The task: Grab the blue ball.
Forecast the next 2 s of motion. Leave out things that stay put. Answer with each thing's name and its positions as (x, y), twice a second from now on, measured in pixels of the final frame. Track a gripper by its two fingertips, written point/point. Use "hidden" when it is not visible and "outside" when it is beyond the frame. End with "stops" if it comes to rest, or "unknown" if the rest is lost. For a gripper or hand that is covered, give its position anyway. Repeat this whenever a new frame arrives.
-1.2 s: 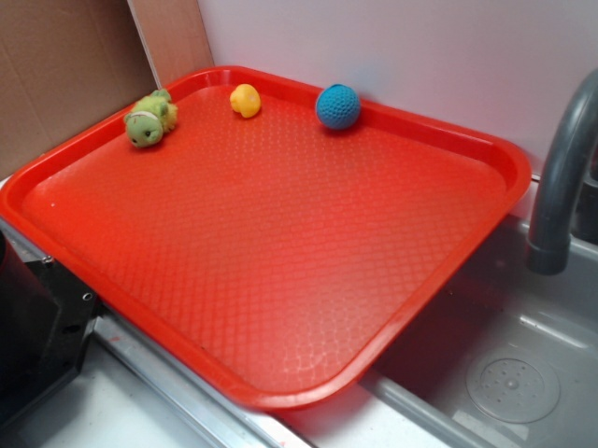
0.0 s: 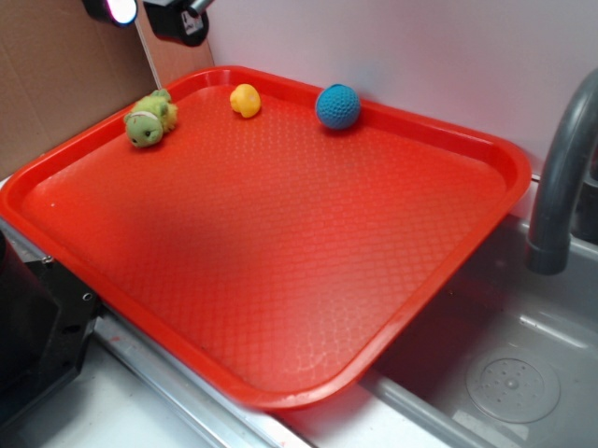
robot's right gripper: (136, 28)/(193, 42) (217, 74)/(270, 90) (263, 103)/(312, 120) (301, 107)/(348, 124) (311, 118)/(344, 129)

